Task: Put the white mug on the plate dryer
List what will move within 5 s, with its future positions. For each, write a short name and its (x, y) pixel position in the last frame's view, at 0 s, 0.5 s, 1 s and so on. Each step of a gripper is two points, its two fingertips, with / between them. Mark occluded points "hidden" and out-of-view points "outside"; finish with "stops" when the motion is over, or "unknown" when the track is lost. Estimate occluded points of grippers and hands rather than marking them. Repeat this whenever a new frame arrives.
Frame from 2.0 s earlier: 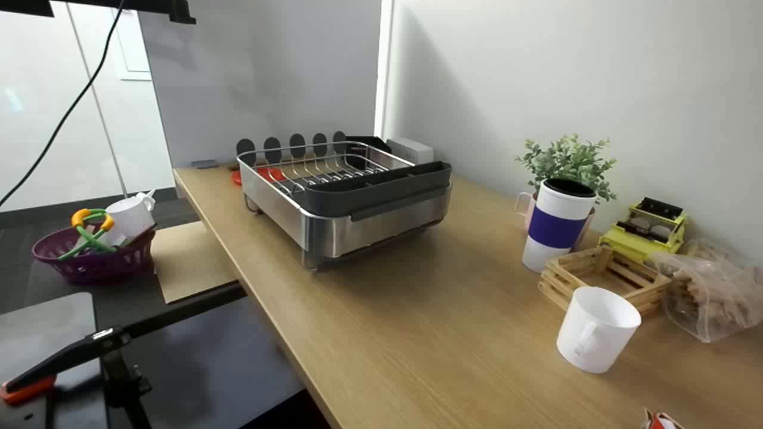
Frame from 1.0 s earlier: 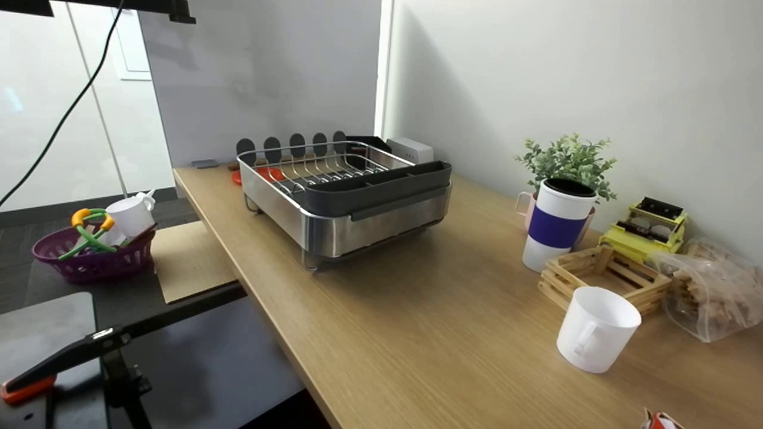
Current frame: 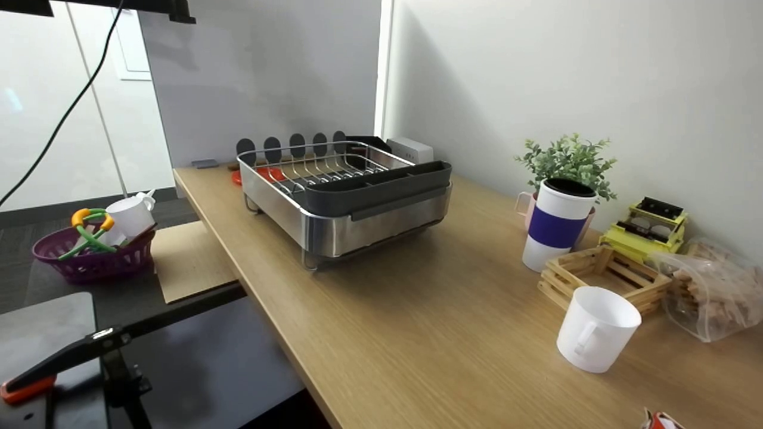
black robot gripper: outside outside outside outside (602, 75)/(726, 88) (592, 91)/(708, 107) (578, 145)/(677, 170) (575, 162)/(670, 191) (566, 177)/(653, 210) (555, 192)/(634, 229) (548, 218)/(624, 255)

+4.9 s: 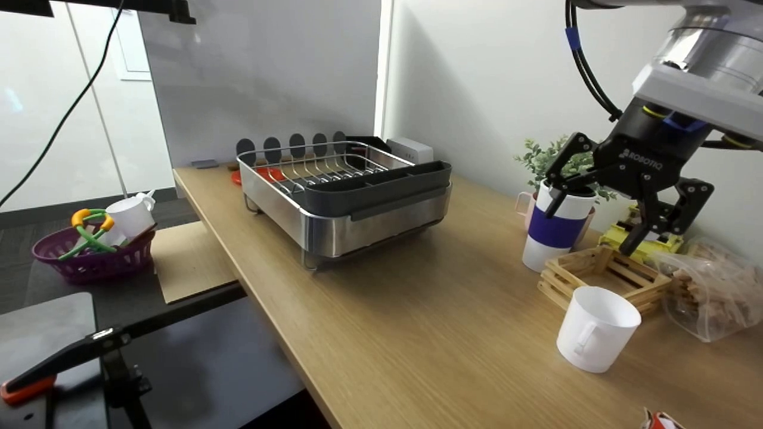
white mug: (597, 329) (597, 329) (597, 329) (597, 329) (597, 329) (594, 329) (589, 329) (600, 325) (619, 318) (613, 316) (607, 315)
black robot gripper: (548, 216)/(625, 253) (545, 230)/(619, 267) (540, 242)/(614, 280) (533, 268)/(605, 308) (531, 279)/(600, 321) (539, 298)/(583, 315) (559, 307)/(568, 312) (573, 305)/(581, 310) (589, 303)/(597, 306) (582, 302)/(591, 305) (576, 301)/(584, 304)

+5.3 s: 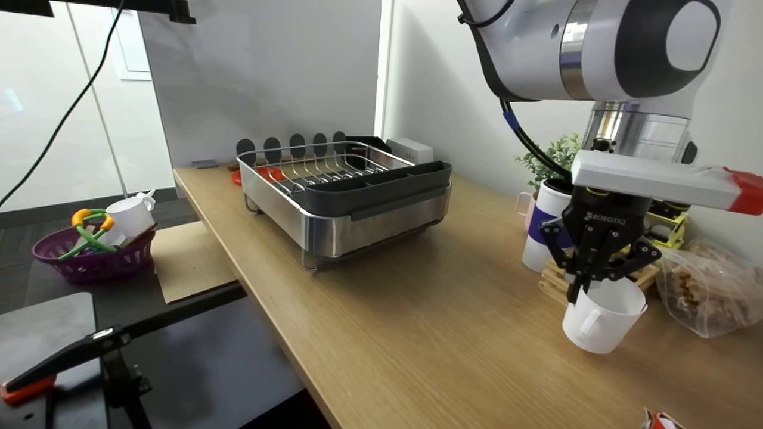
white mug: (603, 313) (608, 295) (595, 259) (561, 227) (529, 201) (499, 182) (476, 176) (449, 158) (414, 116) (394, 117) (375, 119)
black robot gripper: (571, 300)/(579, 303) (574, 287)/(583, 287) (562, 257)/(570, 256) (529, 228)/(536, 227) (497, 201)/(504, 200) (469, 181)/(476, 180) (449, 175)/(456, 174) (424, 157)/(430, 155) (389, 116)/(395, 114) (371, 115)/(377, 114) (353, 114)/(359, 114)

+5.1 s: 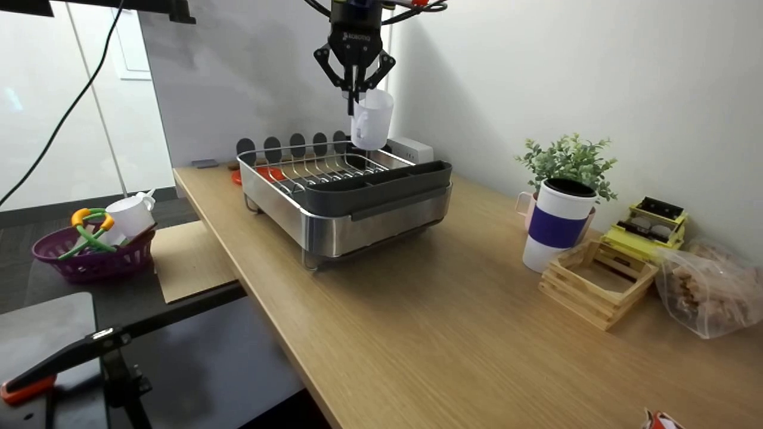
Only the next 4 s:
white mug: (372, 119) (368, 145) (366, 167) (381, 172) (391, 179) stops
black robot gripper: (351, 114)/(356, 114) (349, 141)/(354, 141) (349, 164)/(354, 165) (364, 168)/(368, 169) (373, 173)/(378, 174) (368, 176)/(379, 178) (357, 167)/(386, 171) (340, 150)/(382, 151) (325, 135)/(374, 132)

